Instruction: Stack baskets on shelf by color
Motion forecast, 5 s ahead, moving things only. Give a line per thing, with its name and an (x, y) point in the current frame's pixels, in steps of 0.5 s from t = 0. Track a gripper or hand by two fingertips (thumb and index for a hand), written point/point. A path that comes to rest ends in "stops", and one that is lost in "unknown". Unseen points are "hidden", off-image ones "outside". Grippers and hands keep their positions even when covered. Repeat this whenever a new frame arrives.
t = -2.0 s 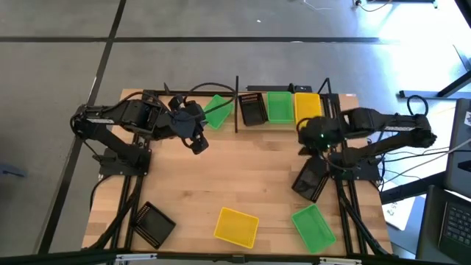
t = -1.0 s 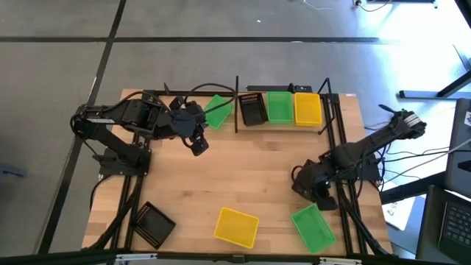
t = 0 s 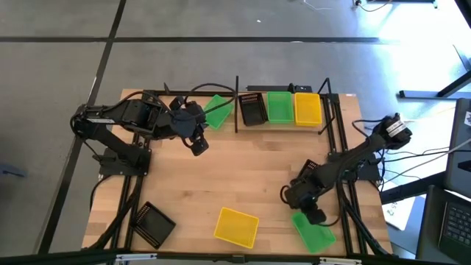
green plastic basket: (313, 228) (306, 226) (295, 216) (291, 170) (287, 124) (283, 105) stops
human hand: outside outside outside outside (326, 264)/(327, 258) (321, 260)/(319, 247) (315, 254)/(314, 237) (317, 261)/(316, 249) outside outside outside
robot's left gripper: (208, 121)/(209, 125) (208, 121)/(209, 125) (208, 124)/(209, 127) (206, 125)/(207, 128) (206, 113)/(208, 116) (208, 97)/(210, 100) (210, 97)/(212, 100) (210, 97)/(212, 99) (208, 96)/(210, 98) (210, 100)/(212, 103) (211, 103)/(213, 105)
robot's right gripper: (302, 212)/(300, 208) (297, 212)/(297, 212) (290, 199)/(290, 199) (289, 148)/(289, 148) (283, 97)/(283, 97) (281, 88)/(281, 88) (280, 89)/(280, 88) (281, 87)/(281, 83) (285, 107)/(286, 103) (302, 140)/(304, 137) (315, 156)/(318, 154)

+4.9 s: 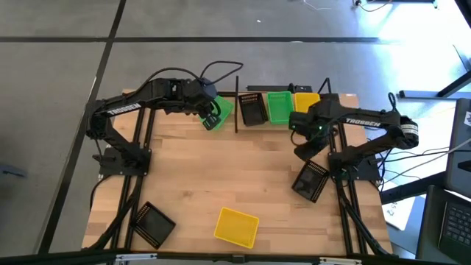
black plastic basket: (311, 180) (311, 180) (311, 180) (300, 178) (287, 147) (274, 126) (261, 108) (259, 105) (257, 107) stops
robot's left gripper: (211, 103)/(213, 105) (211, 103)/(213, 105) (211, 103)/(213, 105) (211, 103)/(213, 105) (211, 103)/(213, 105) (212, 102)/(214, 105) (212, 102)/(213, 105) (211, 101)/(213, 104) (211, 101)/(213, 104) (211, 101)/(213, 104) (190, 112)/(193, 114)
robot's right gripper: (312, 156)/(315, 154) (316, 162)/(318, 159) (312, 164)/(314, 161) (302, 163)/(302, 163) (287, 133)/(287, 133) (265, 91)/(265, 91) (252, 87)/(252, 87) (251, 88)/(251, 88) (251, 90)/(251, 88) (252, 89)/(251, 85) (255, 88)/(255, 84)

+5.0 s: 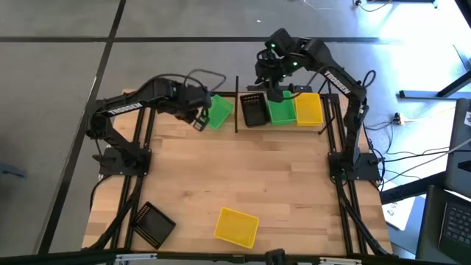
yellow plastic basket: (236, 227) (236, 227) (236, 227) (236, 227) (236, 227) (236, 226) (235, 220) (244, 194) (252, 169) (260, 144) (262, 126)
robot's left gripper: (190, 112)/(193, 114) (185, 144)/(187, 146) (210, 169)/(209, 171) (223, 191)/(221, 194) (233, 206)/(232, 208) (233, 208)/(232, 211) (230, 208)/(229, 210) (234, 197)/(234, 197) (250, 162)/(250, 162) (249, 129)/(249, 129) (248, 114)/(248, 114)
robot's right gripper: (255, 88)/(255, 84) (268, 105)/(266, 101) (281, 123)/(278, 118) (285, 129)/(282, 125) (285, 128)/(282, 123) (285, 128)/(282, 123) (285, 128)/(282, 123) (285, 128)/(282, 123) (294, 116)/(292, 110) (296, 109)/(295, 103) (280, 110)/(281, 105)

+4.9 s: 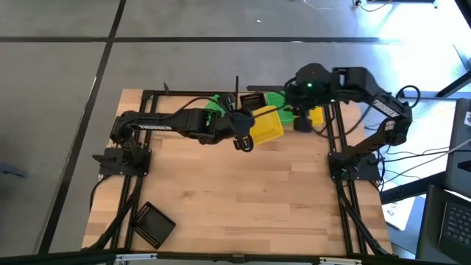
robot's right gripper: (285, 110)/(285, 105) (274, 108)/(275, 102) (275, 105)/(276, 100) (266, 111)/(266, 106) (258, 114)/(258, 109) stops

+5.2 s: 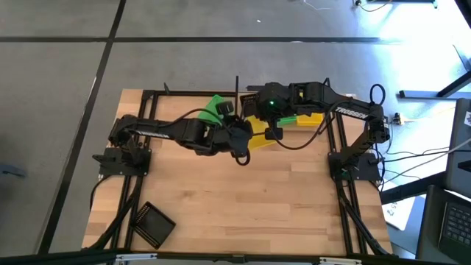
yellow plastic basket: (259, 130) (255, 125) (256, 118) (274, 103) (300, 90) (311, 96) (311, 101) (310, 105) (307, 108) stops
robot's left gripper: (246, 120)/(247, 124) (250, 123)/(252, 127) (243, 124)/(245, 128) (229, 116)/(231, 120) (223, 112)/(225, 116) (220, 114)/(222, 118) (219, 105)/(221, 109) (218, 99)/(219, 103) (218, 99)/(219, 103) (218, 99)/(219, 103) (204, 107)/(206, 110)
robot's right gripper: (259, 112)/(259, 112) (260, 112)/(260, 112) (265, 108)/(265, 108) (287, 94)/(287, 94) (315, 95)/(315, 95) (321, 104)/(321, 104) (321, 110)/(321, 110) (319, 113)/(319, 113) (316, 111)/(319, 111) (315, 102)/(320, 102) (303, 96)/(307, 94)

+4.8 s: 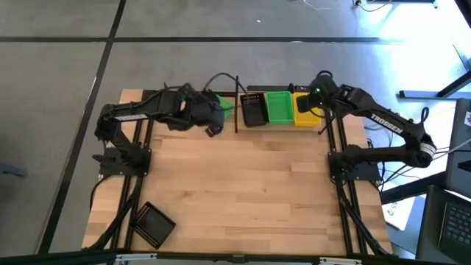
green plastic basket: (216, 112) (216, 112) (216, 112) (216, 112) (216, 112) (216, 112) (214, 114) (211, 132) (215, 165) (225, 182) (229, 183)
robot's left gripper: (211, 103)/(213, 106) (201, 114)/(203, 116) (203, 119)/(206, 120) (202, 109)/(204, 110) (203, 109)/(206, 109) (202, 109)/(205, 110) (204, 114)/(204, 115) (194, 134)/(194, 134) (202, 161)/(202, 161) (217, 172)/(217, 172) (222, 171)/(222, 173)
robot's right gripper: (309, 97)/(314, 96) (292, 98)/(296, 95) (288, 102)/(291, 98) stops

